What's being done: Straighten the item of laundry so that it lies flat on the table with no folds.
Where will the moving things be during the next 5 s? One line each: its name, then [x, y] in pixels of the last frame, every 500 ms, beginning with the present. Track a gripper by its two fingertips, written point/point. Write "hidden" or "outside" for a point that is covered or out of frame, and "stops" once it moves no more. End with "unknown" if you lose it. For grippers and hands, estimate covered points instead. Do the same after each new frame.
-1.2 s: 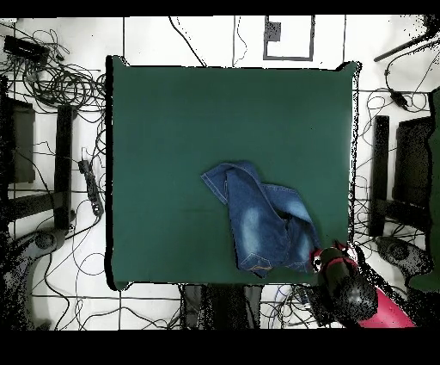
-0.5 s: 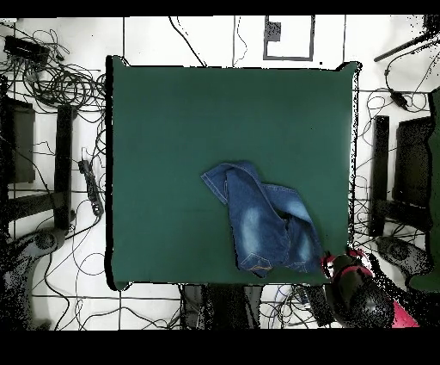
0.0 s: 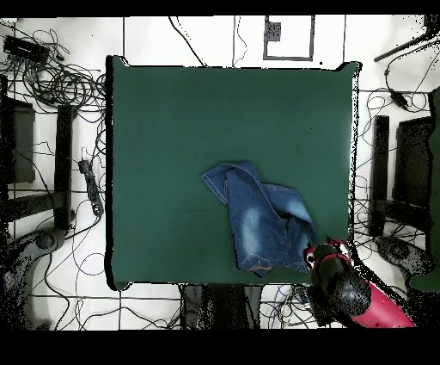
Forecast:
red and black robot gripper: [306, 247]/[320, 241] [294, 239]/[308, 232] [286, 226]/[300, 219] [283, 218]/[297, 211] [282, 212]/[295, 206] [279, 215]/[292, 208] [282, 212]/[289, 208] [285, 214]/[289, 211] stops

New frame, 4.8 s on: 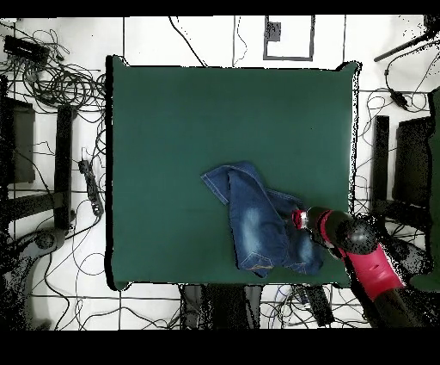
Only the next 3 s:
red and black robot gripper: [286, 217]/[288, 213] [283, 214]/[285, 210] [282, 210]/[284, 206] [284, 204]/[286, 200] [288, 200]/[290, 196] [291, 197]/[293, 193] [294, 196]/[296, 191]

